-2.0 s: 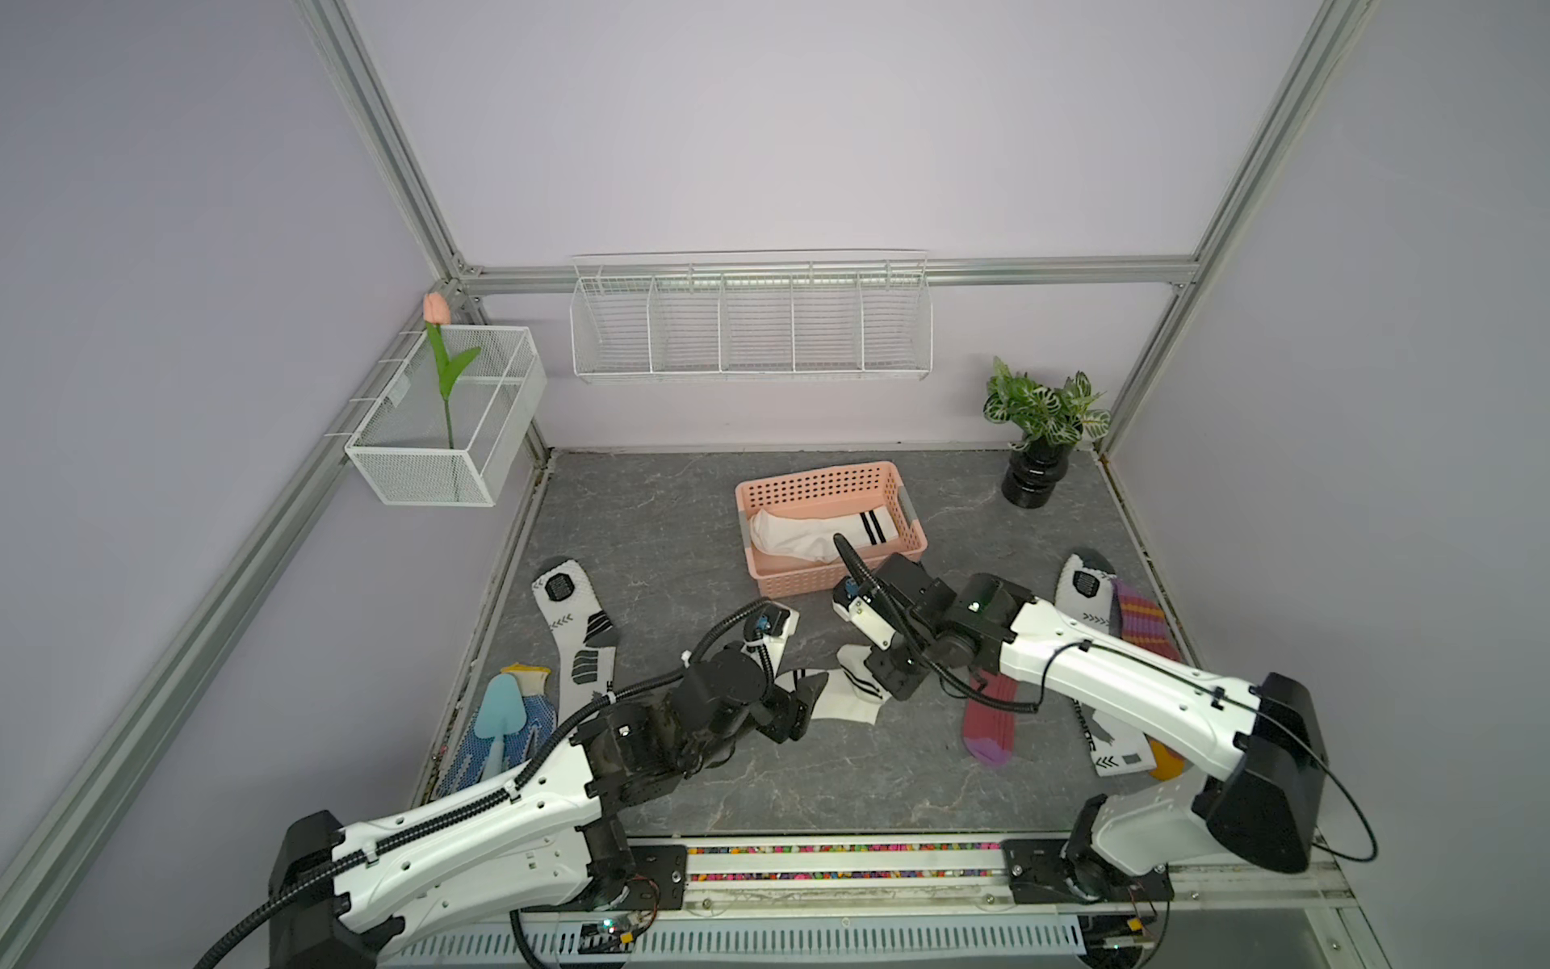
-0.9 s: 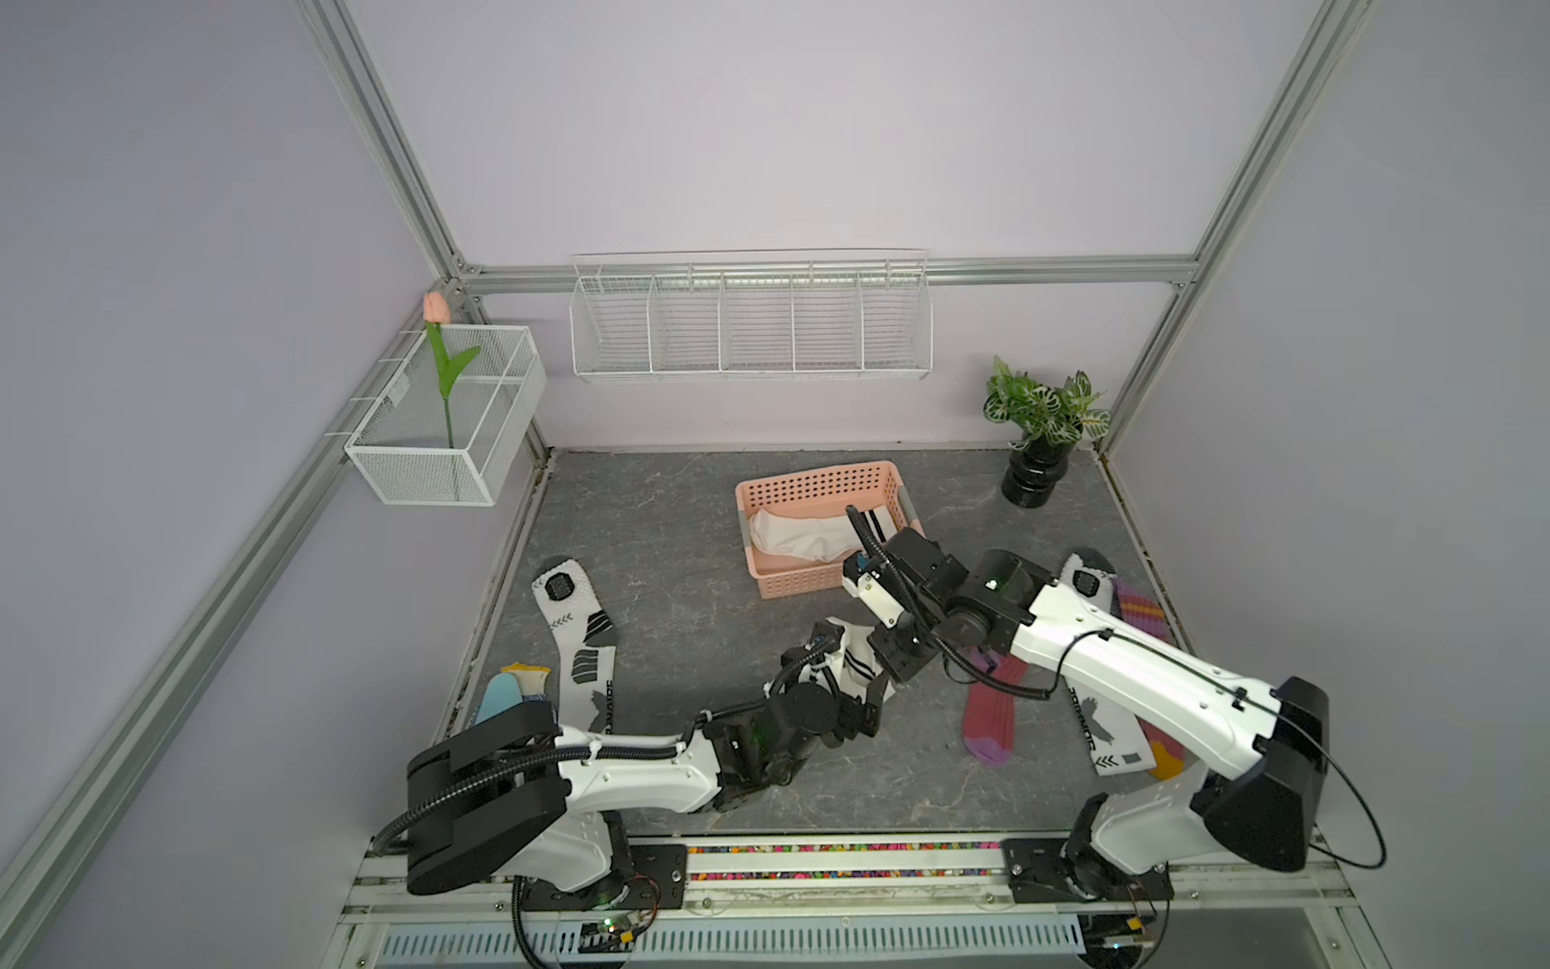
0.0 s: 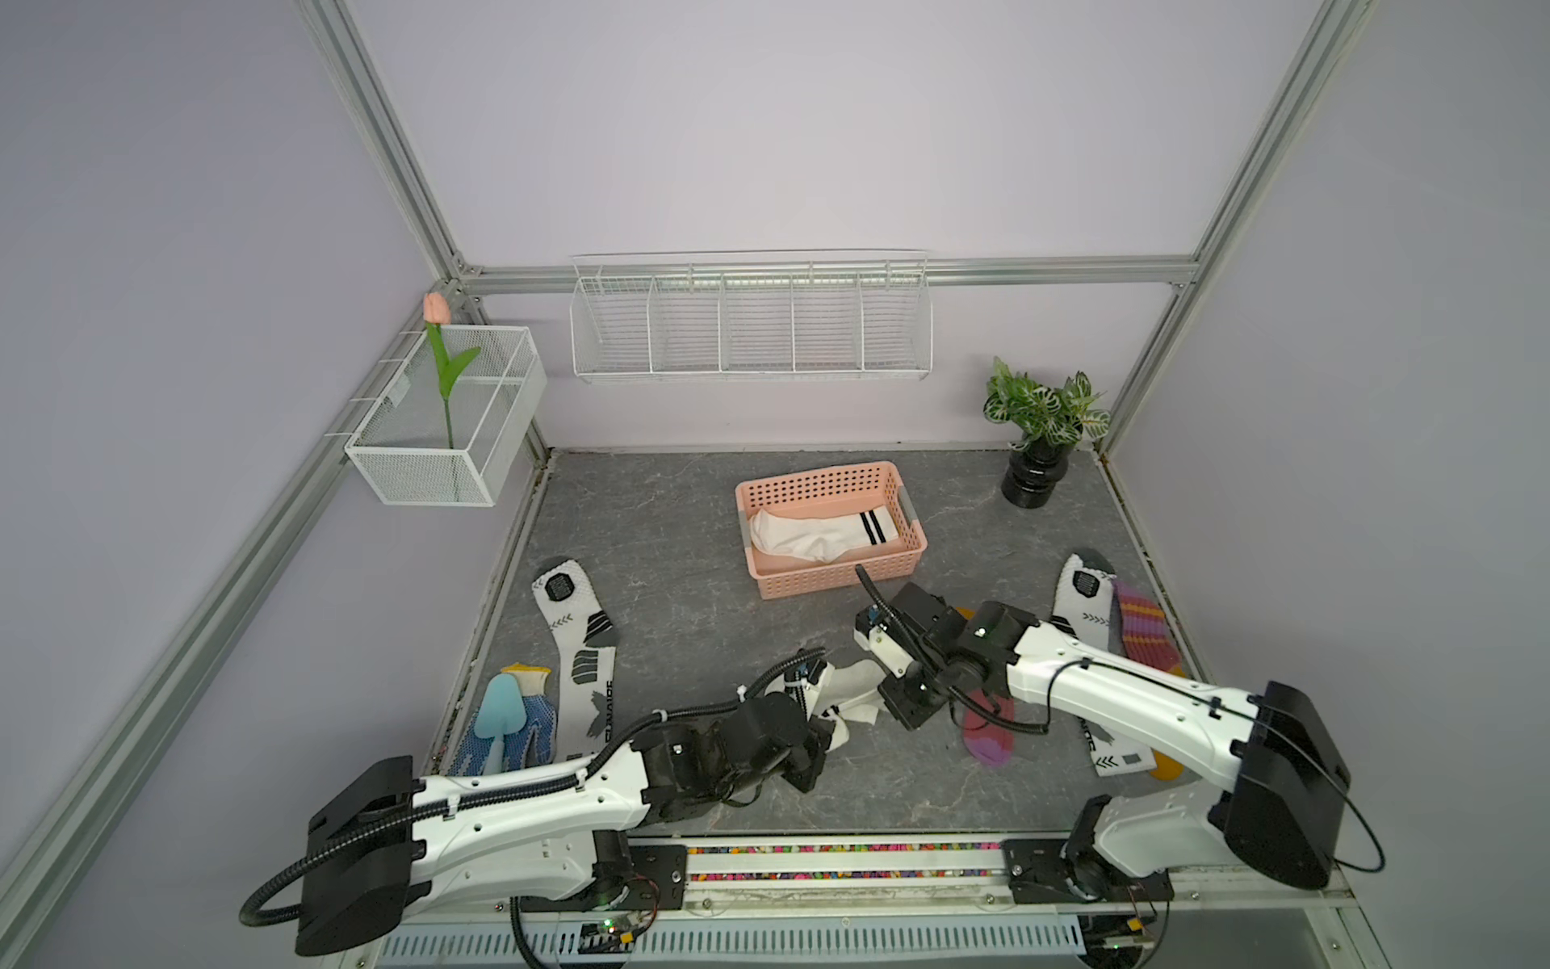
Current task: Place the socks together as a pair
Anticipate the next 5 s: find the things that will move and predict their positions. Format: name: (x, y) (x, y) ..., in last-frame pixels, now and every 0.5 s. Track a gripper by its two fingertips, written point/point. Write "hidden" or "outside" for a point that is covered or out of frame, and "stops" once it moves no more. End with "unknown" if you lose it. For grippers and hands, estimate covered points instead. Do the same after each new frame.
robot's left gripper: (830, 726)/(831, 727) (818, 729)/(820, 730) (807, 709)/(818, 714) (784, 690)/(808, 696) (793, 675)/(803, 677) (762, 641)/(793, 639) (779, 642)/(807, 640) (790, 647)/(811, 645) (801, 646)/(801, 646) (802, 646)/(803, 646) (783, 675)/(783, 675)
robot's right gripper: (891, 706)/(896, 702) (870, 714)/(878, 707) (870, 694)/(885, 684) (870, 678)/(895, 664) (887, 656)/(919, 648) (901, 681)/(928, 688) (888, 674)/(910, 684) (884, 677)/(903, 687) (893, 682)/(894, 682) (892, 662)/(894, 662) (889, 662)/(891, 662)

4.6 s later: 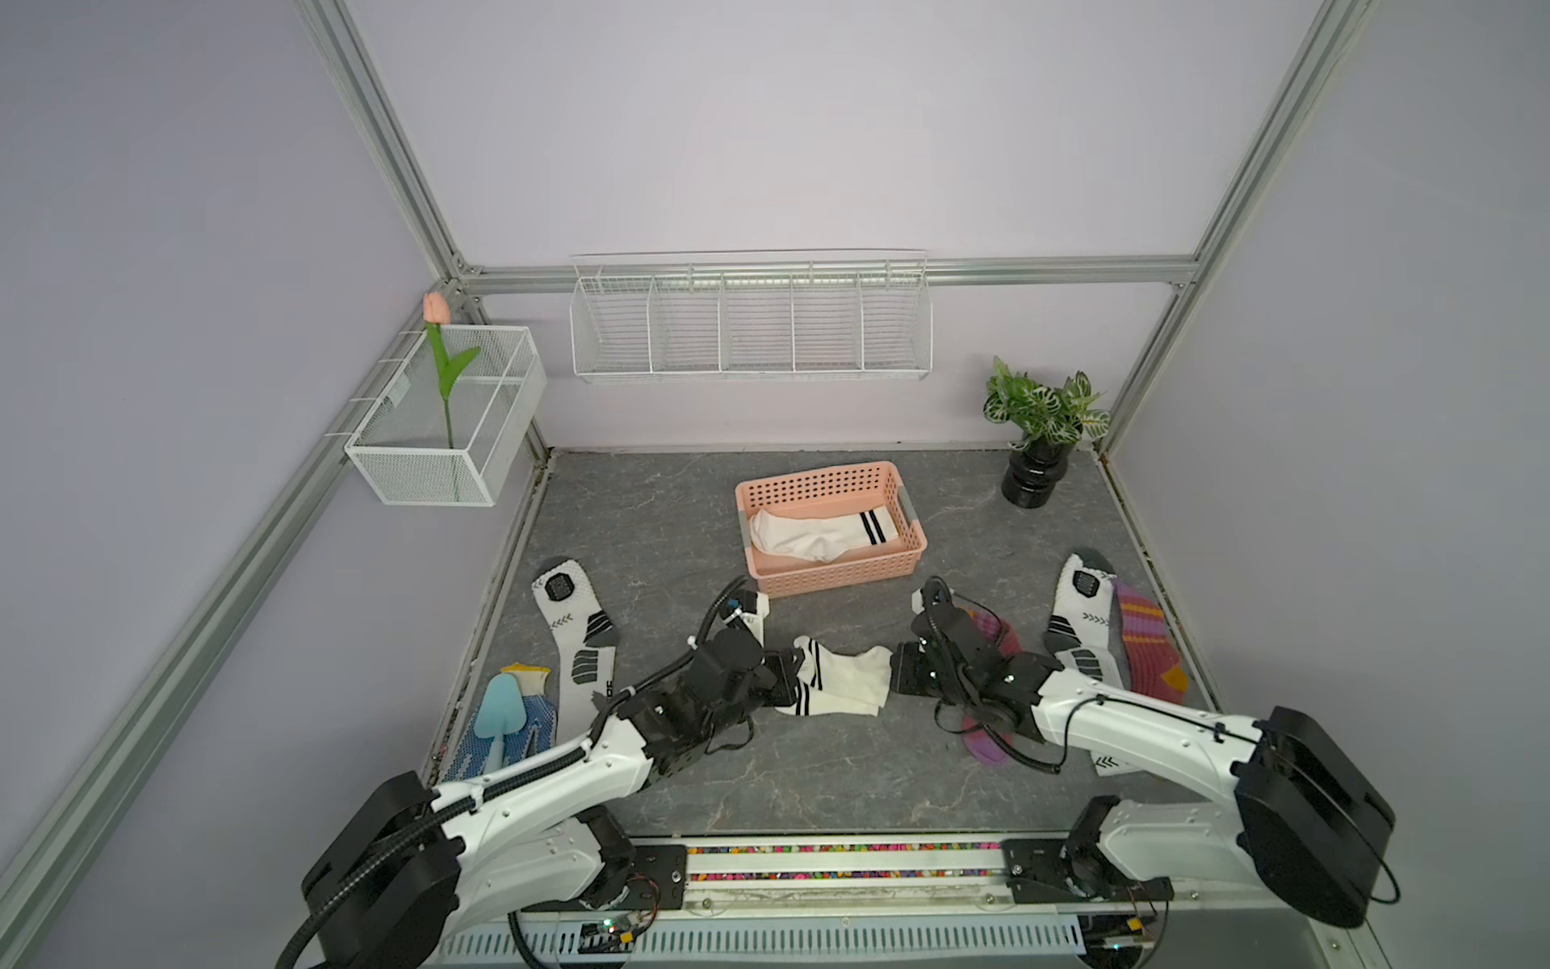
robot's left gripper: (800, 655)/(800, 655) (784, 675)/(785, 675) (787, 687)/(799, 687) (766, 691)/(789, 688) (775, 700)/(796, 698) (786, 682)/(787, 682) stops

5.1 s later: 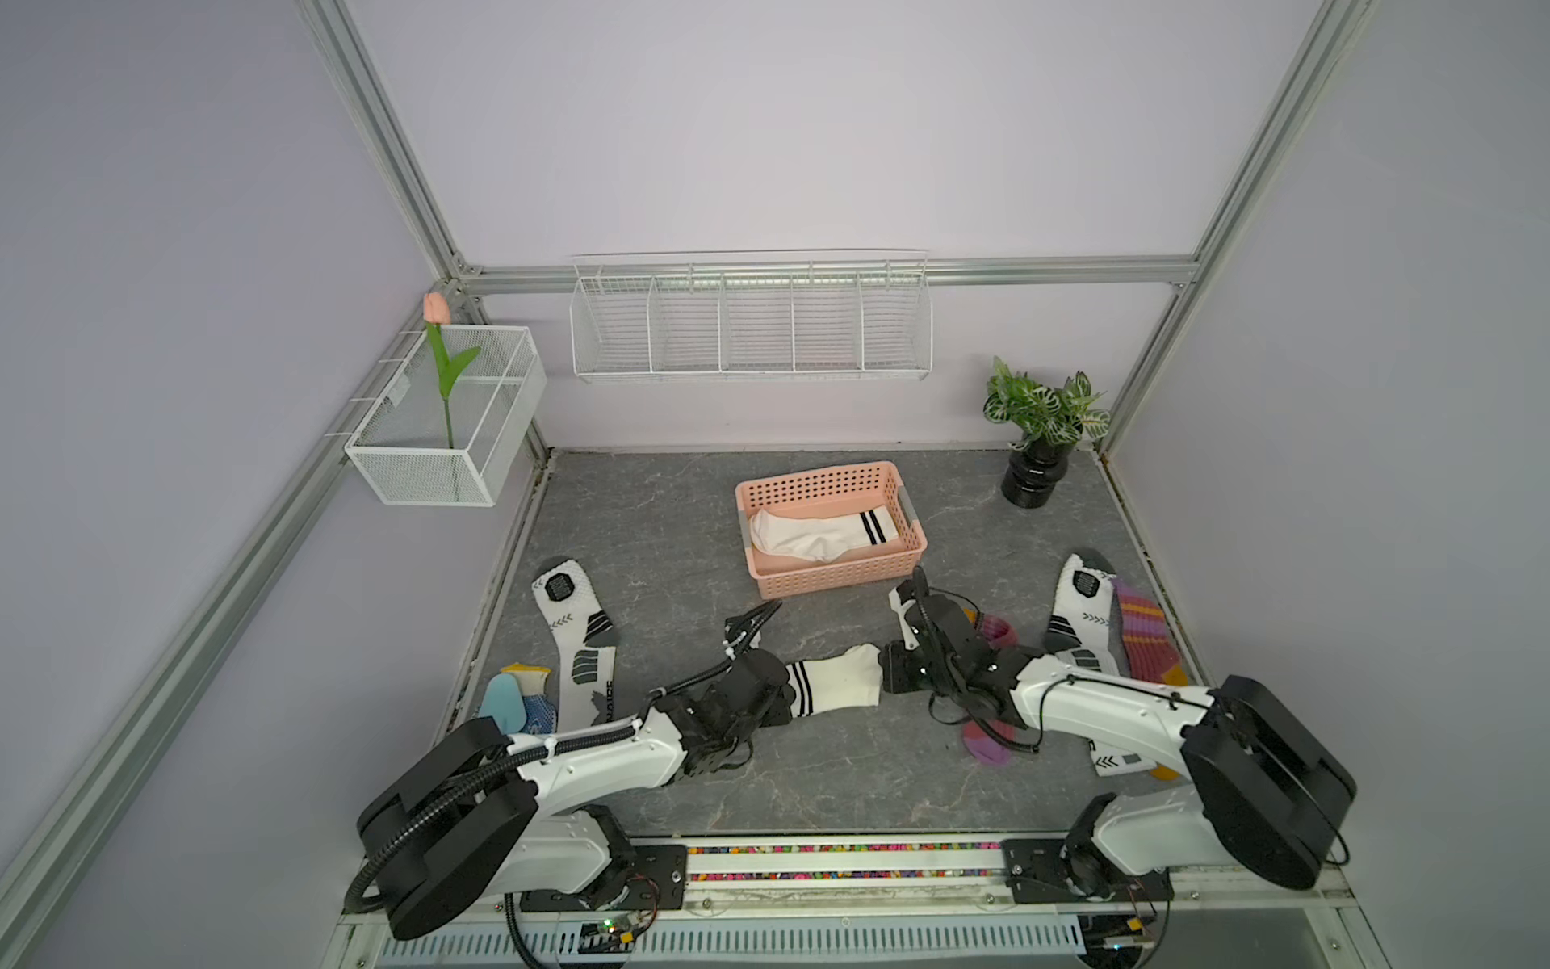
white sock with black stripes: (831, 683) (831, 683) (831, 683) (831, 683) (833, 680) (831, 653) (858, 637) (887, 670) (878, 663) stops
robot's left gripper: (776, 683)/(777, 683) (760, 686)/(788, 682) (754, 701)/(788, 694) (771, 701)/(787, 697) (783, 698)/(784, 697) (813, 650)/(813, 650) (858, 609)/(859, 609) (898, 640)/(899, 640) (882, 630)/(883, 631) stops
robot's right gripper: (879, 658)/(881, 658) (876, 665)/(895, 663) (882, 669)/(900, 666) (885, 673)/(899, 671) (884, 666)/(910, 665) (889, 655)/(925, 662) (916, 641)/(957, 646) (905, 640)/(940, 640) (906, 645)/(931, 640) (881, 636)/(899, 632) (869, 616)/(885, 612)

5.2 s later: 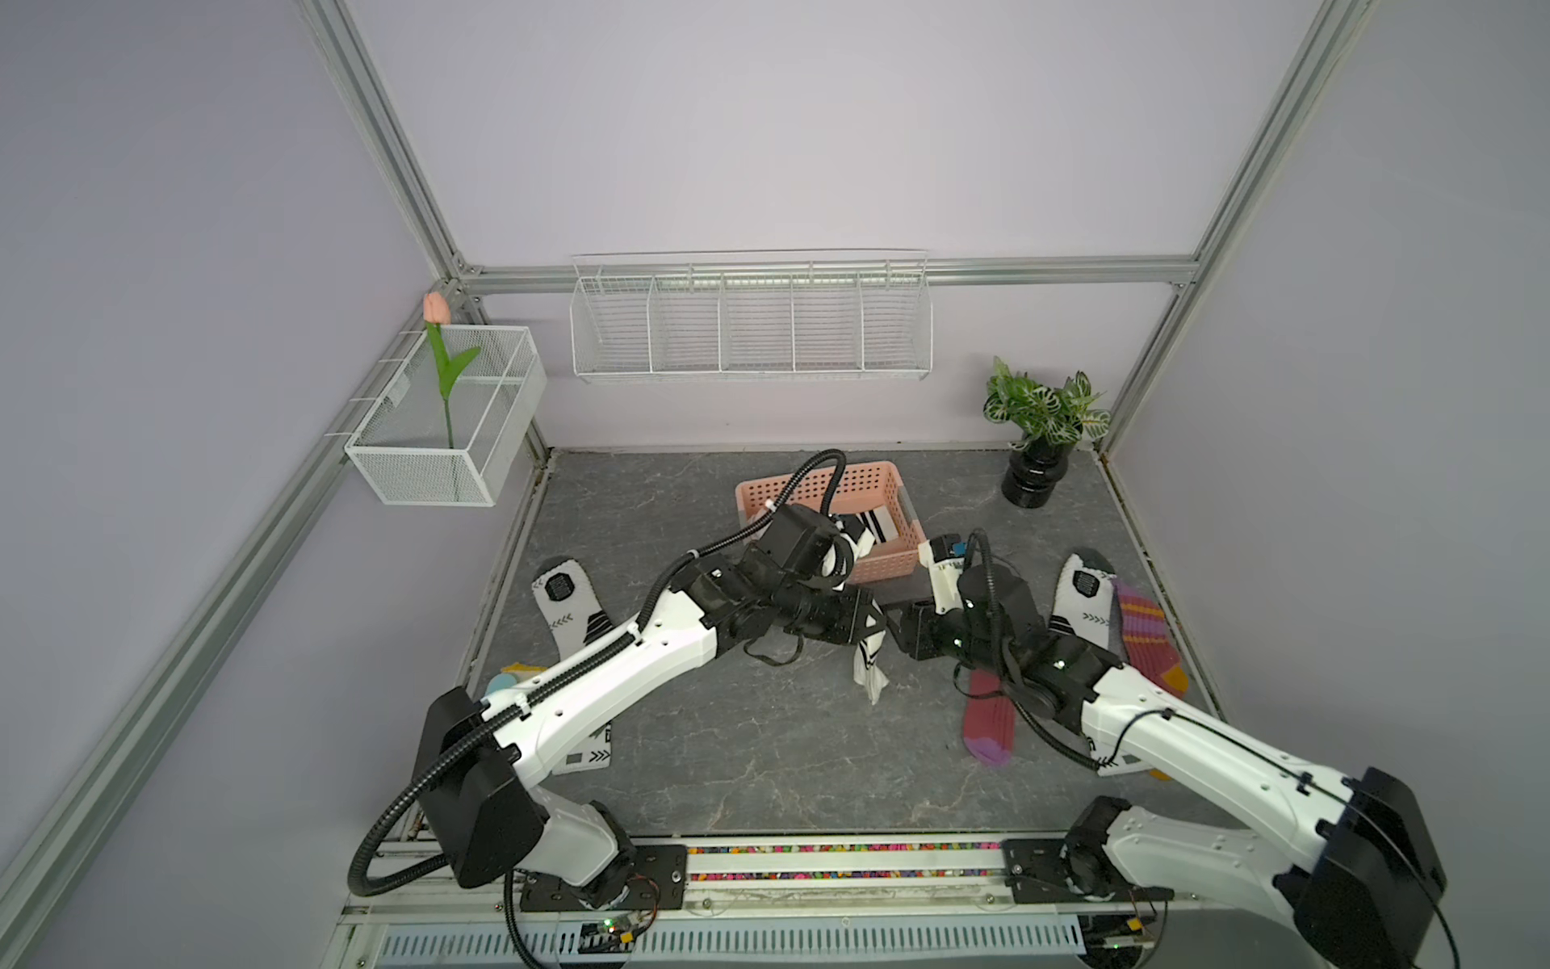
white sock with black stripes: (869, 656) (855, 569) (872, 518) (866, 512) (851, 523) (830, 532) (823, 533) stops
robot's left gripper: (881, 624)/(882, 624) (875, 530)/(876, 530) (891, 462)/(892, 462) (915, 460)/(915, 460) (852, 497)/(853, 497) (825, 509)/(825, 509) (804, 522)/(809, 522) (762, 498)/(789, 499) (808, 527)/(810, 527) (795, 539)/(798, 539) (792, 543)/(798, 543)
robot's right gripper: (880, 609)/(903, 606) (927, 623)/(955, 621) (929, 640)/(956, 638) (930, 643)/(958, 641) (932, 642)/(959, 640) (926, 644)/(953, 642) (923, 642)/(951, 641) (922, 641)/(950, 639) (926, 641)/(955, 639) stops

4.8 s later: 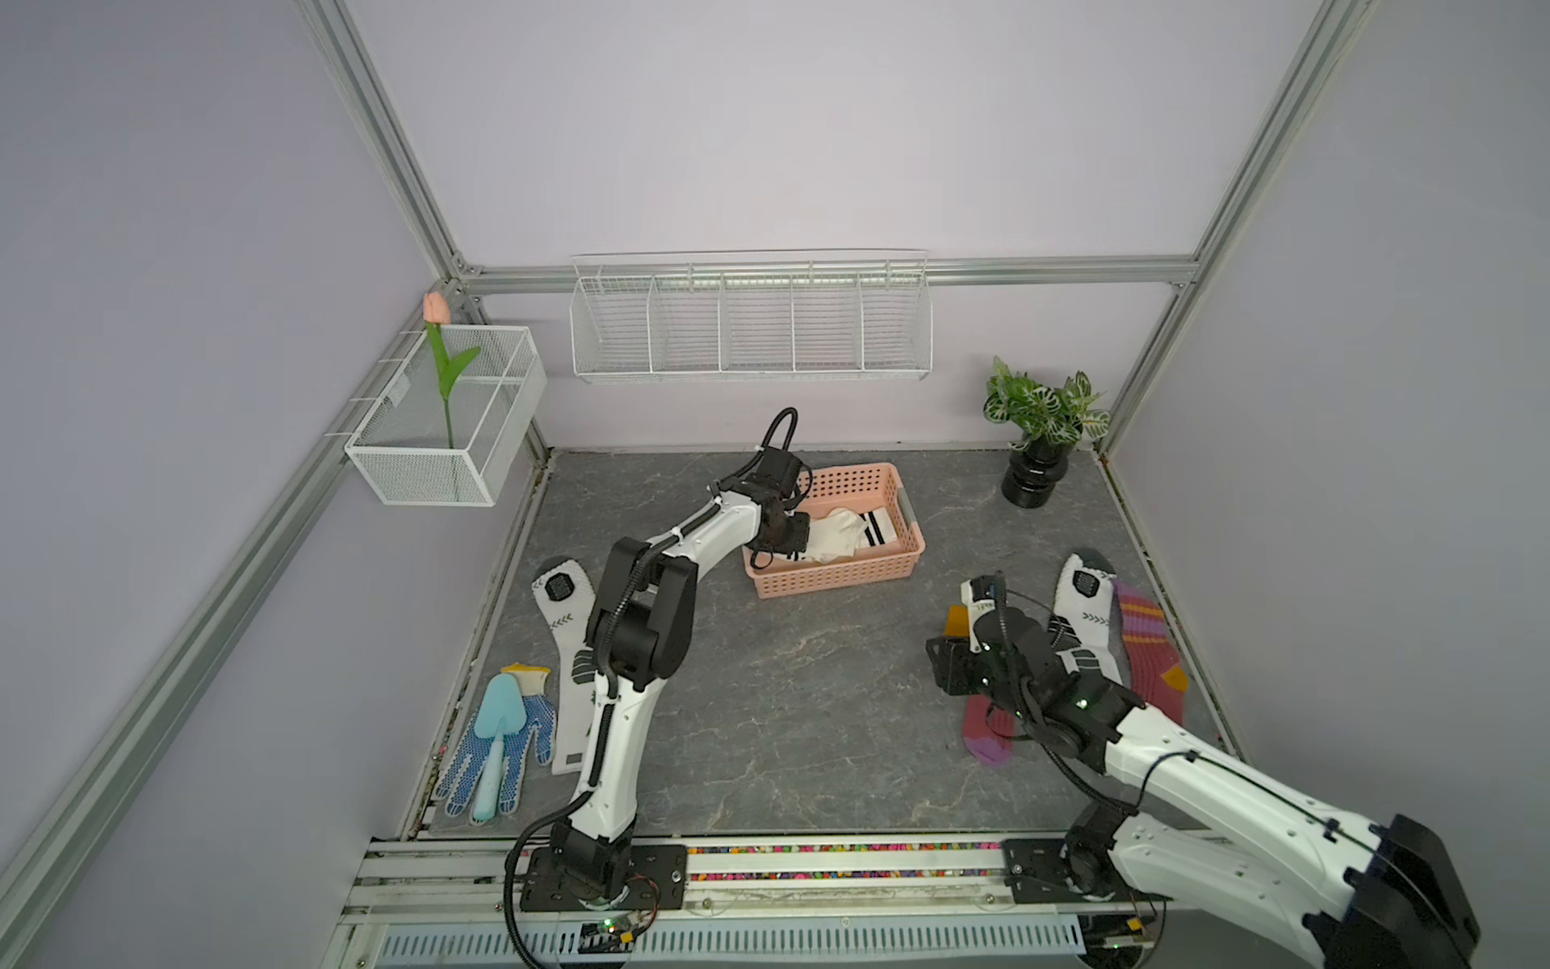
red sock with orange cuff: (988, 688) (988, 688) (988, 688) (986, 689) (976, 691) (952, 693) (808, 634) (805, 704) (846, 726) stops
robot's left gripper: (793, 543)/(796, 543) (790, 504)/(810, 504) (776, 568)/(802, 566) (754, 607)/(778, 601) (740, 599)/(764, 591) (716, 605)/(743, 595) (654, 602)/(685, 587) (630, 607)/(662, 591) (716, 640)/(745, 631) (756, 723)/(786, 714) (746, 769)/(772, 755)
robot's right gripper: (928, 644)/(959, 643) (934, 631)/(968, 633) (932, 622)/(960, 624) (931, 624)/(950, 625) (935, 628)/(937, 628) (919, 614)/(921, 614) (804, 593)/(806, 592) (857, 645)/(859, 645) (936, 681)/(971, 684) (942, 673)/(979, 673) (922, 679)/(946, 678)

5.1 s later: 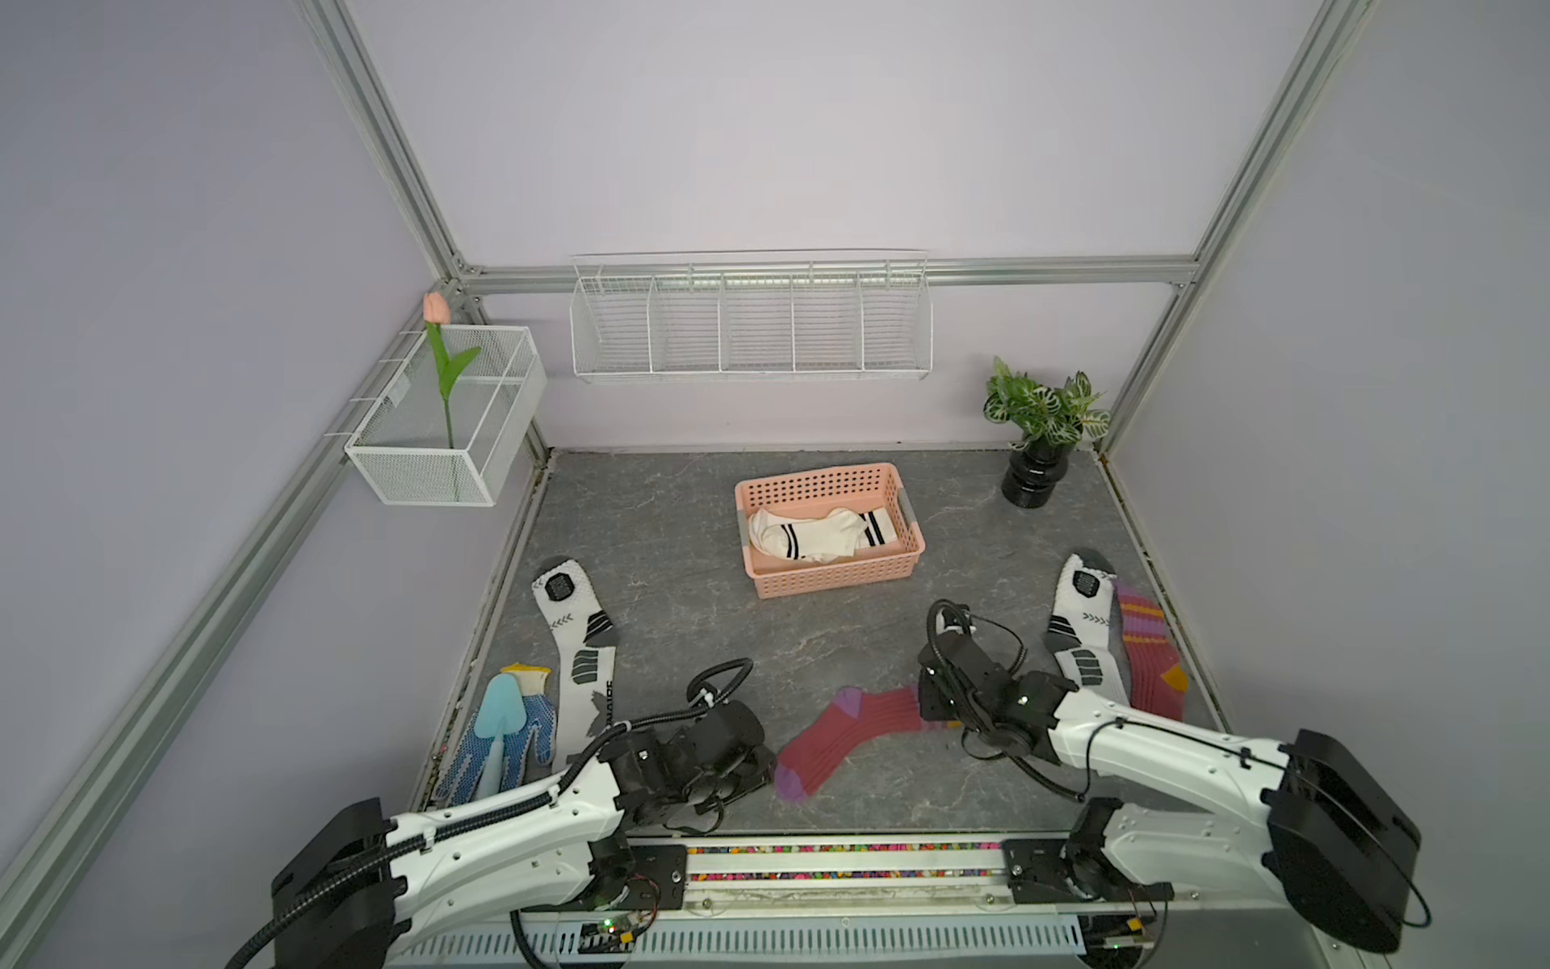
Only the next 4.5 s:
red sock with orange cuff: (857, 727) (857, 725) (854, 714) (844, 689) stops
robot's left gripper: (748, 776)/(774, 762) (769, 772)/(776, 767) (752, 737)/(753, 736) (750, 697)/(751, 697) (750, 690)/(761, 687) (724, 660)/(771, 646) (693, 646)/(740, 629) (694, 651)/(741, 633) (699, 661)/(746, 645) (694, 664)/(740, 647)
robot's right gripper: (921, 680)/(944, 680) (922, 687)/(938, 688) (915, 683)/(929, 685) (900, 665)/(913, 668) (893, 644)/(911, 647) (939, 603)/(976, 610) (1064, 581)/(1102, 602) (1117, 605)/(1151, 633) (1131, 571)/(1163, 598) (1122, 584)/(1146, 604)

